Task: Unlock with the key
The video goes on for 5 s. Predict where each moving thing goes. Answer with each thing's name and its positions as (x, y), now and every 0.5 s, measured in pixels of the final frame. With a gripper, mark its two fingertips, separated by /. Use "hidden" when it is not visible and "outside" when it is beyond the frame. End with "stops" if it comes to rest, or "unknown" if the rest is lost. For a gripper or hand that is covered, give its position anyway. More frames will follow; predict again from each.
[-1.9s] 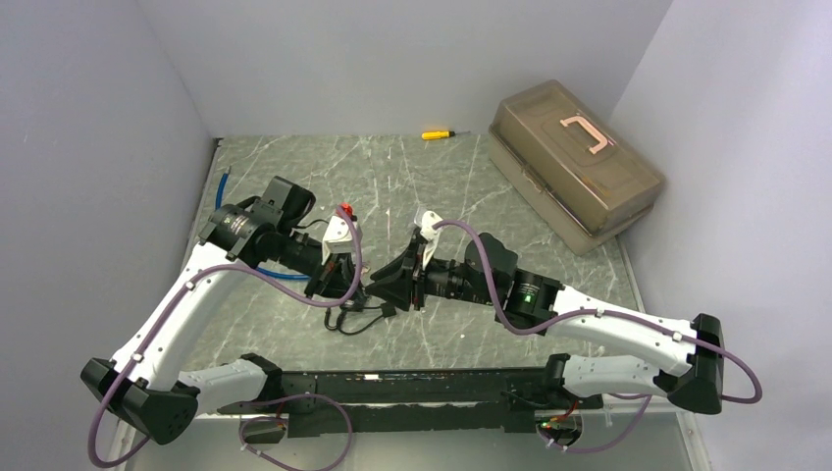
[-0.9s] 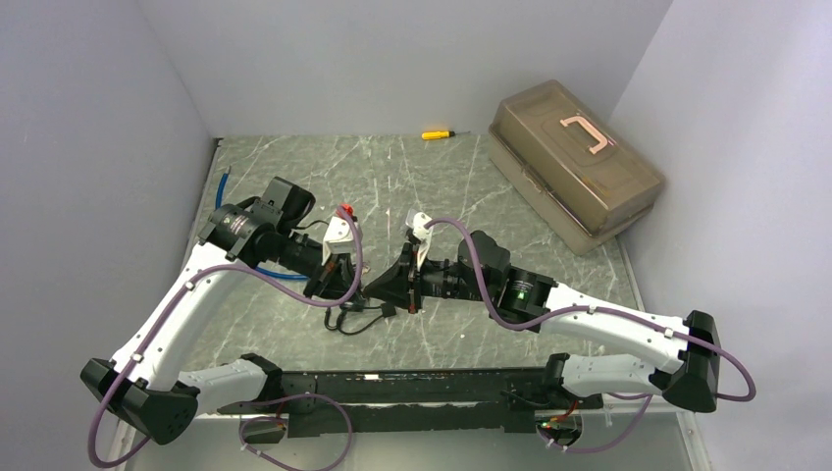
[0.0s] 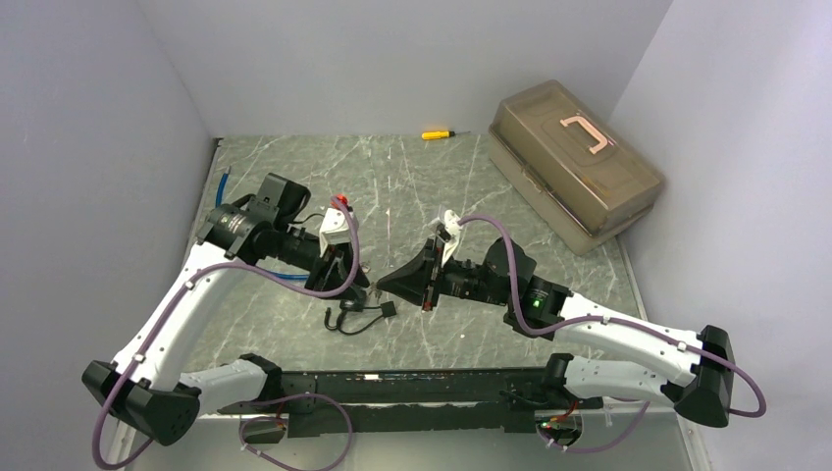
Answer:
small silver keys on a ring: (374, 288) (372, 285) (370, 286) (369, 289) (363, 293) (363, 295) (363, 295) (363, 295) (376, 299) (398, 303) (388, 296)
robot's left gripper: (368, 285)/(365, 299) (368, 293)/(367, 298) (365, 294)/(365, 294) (363, 294)/(363, 294) (357, 298)/(357, 298) (355, 299)/(355, 299) (356, 302)/(356, 302) (356, 302)/(356, 302) (359, 276)/(355, 310) (375, 266)/(376, 297) (388, 290)/(379, 319)
robot's right gripper: (377, 282)/(377, 282) (374, 277)/(374, 277) (374, 279)/(374, 279) (375, 287)/(376, 284) (373, 287)/(379, 268) (365, 291)/(370, 270) (358, 297)/(360, 278) (363, 293)/(363, 291) (374, 291)/(374, 290) (406, 301)/(406, 300) (389, 286)/(389, 285)

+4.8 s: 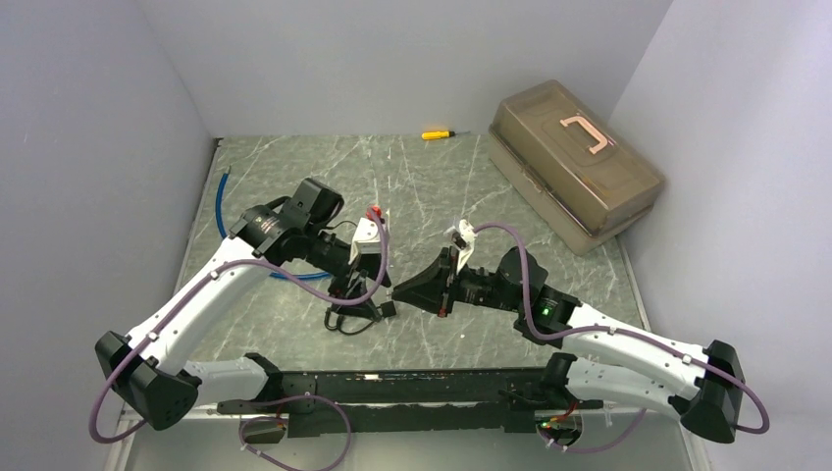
small silver keys on a ring: (390, 297) (384, 294) (381, 293) (381, 291) (381, 285) (379, 285) (377, 286) (376, 286) (376, 288) (376, 288) (382, 298)
robot's left gripper: (390, 285)/(381, 318) (382, 300)/(379, 308) (381, 291)/(380, 298) (380, 292)/(380, 292) (370, 285)/(370, 285) (365, 292)/(365, 292) (365, 294)/(365, 294) (365, 295)/(365, 295) (365, 296)/(365, 296) (365, 296)/(365, 296) (370, 287)/(369, 296)
robot's right gripper: (393, 290)/(394, 289) (385, 286)/(386, 285) (384, 286)/(384, 285) (383, 288)/(385, 284) (393, 277)/(400, 255) (381, 283)/(382, 272) (375, 289)/(375, 280) (372, 289)/(372, 282) (373, 289)/(373, 288) (373, 290)/(373, 290) (382, 296)/(382, 296)

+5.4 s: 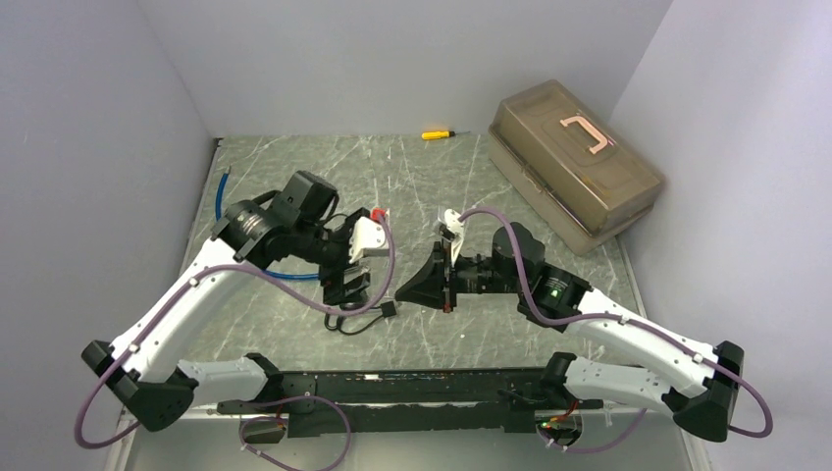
small silver keys on a ring: (393, 299) (417, 295) (432, 289) (436, 283) (438, 279) (445, 270) (446, 267) (434, 270) (419, 268) (410, 248) (408, 241)
black padlock with cable loop: (365, 317) (365, 317) (365, 317) (365, 317) (363, 315) hidden hidden hidden (324, 234) (332, 220) (337, 219)
robot's left gripper: (367, 257)/(366, 300) (361, 286)/(363, 321) (383, 285)/(389, 320) (383, 289)/(389, 322) (392, 304)/(393, 311) (382, 284)/(383, 295) (347, 275)/(346, 289) (345, 268)/(345, 281) (352, 244)/(351, 257) (369, 216)/(369, 229) (370, 220)/(371, 233)
robot's right gripper: (395, 294)/(395, 294) (423, 293)/(423, 292) (437, 284)/(438, 284) (439, 279)/(440, 279) (441, 275)/(441, 275) (448, 262)/(448, 262) (451, 258)/(451, 258) (430, 262)/(430, 261) (421, 258)/(421, 258) (408, 239)/(409, 238) (409, 232)/(410, 231)

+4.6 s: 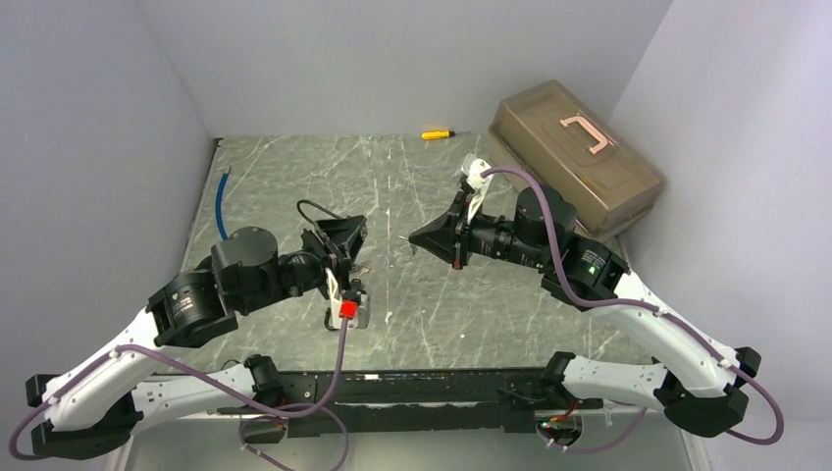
small silver keys on a ring: (410, 243) (407, 241) (396, 239) (393, 241) (389, 241) (386, 241) (382, 241) (380, 240) stops
robot's right gripper: (410, 236)/(410, 235) (407, 231)/(407, 231) (396, 232)/(396, 231) (394, 233)/(394, 232) (386, 236)/(386, 235) (384, 233)/(384, 233) (382, 234)/(382, 234) (383, 231)/(383, 231) (381, 231)/(381, 230) (374, 234)/(374, 234) (373, 234)/(373, 234)

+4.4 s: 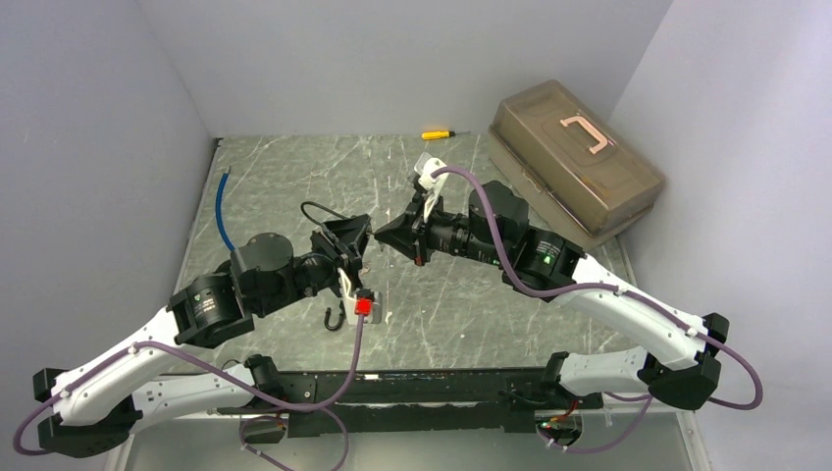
small silver keys on a ring: (377, 239) (376, 242) (374, 244) (373, 245) (373, 243) (377, 243) (378, 243) (377, 246) (378, 249) (378, 252) (381, 256)

